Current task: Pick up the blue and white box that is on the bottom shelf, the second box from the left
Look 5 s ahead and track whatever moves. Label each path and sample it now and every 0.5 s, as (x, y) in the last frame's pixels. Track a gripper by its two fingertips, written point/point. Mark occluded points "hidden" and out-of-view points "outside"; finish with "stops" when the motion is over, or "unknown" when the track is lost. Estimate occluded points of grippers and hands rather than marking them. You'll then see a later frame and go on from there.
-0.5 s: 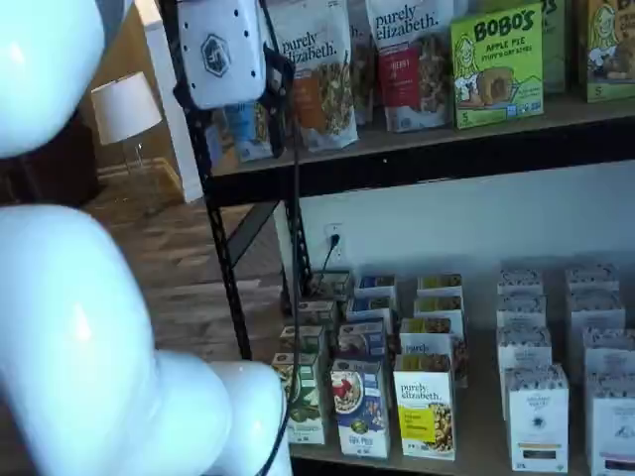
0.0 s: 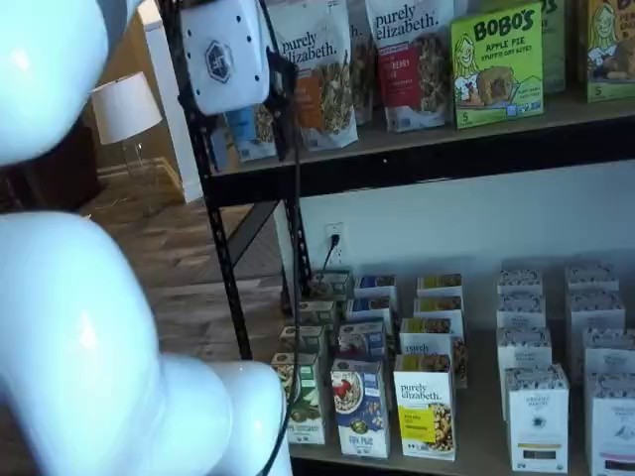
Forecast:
gripper: (223, 161)/(279, 151) (240, 194)/(294, 185) (255, 243)/(306, 238) (265, 288)/(313, 286) (272, 321)/(318, 320) (272, 341)/(316, 340) (276, 355)/(318, 354) (283, 364)/(324, 363) (287, 364)/(329, 363) (292, 372)/(333, 371) (299, 380)/(340, 378)

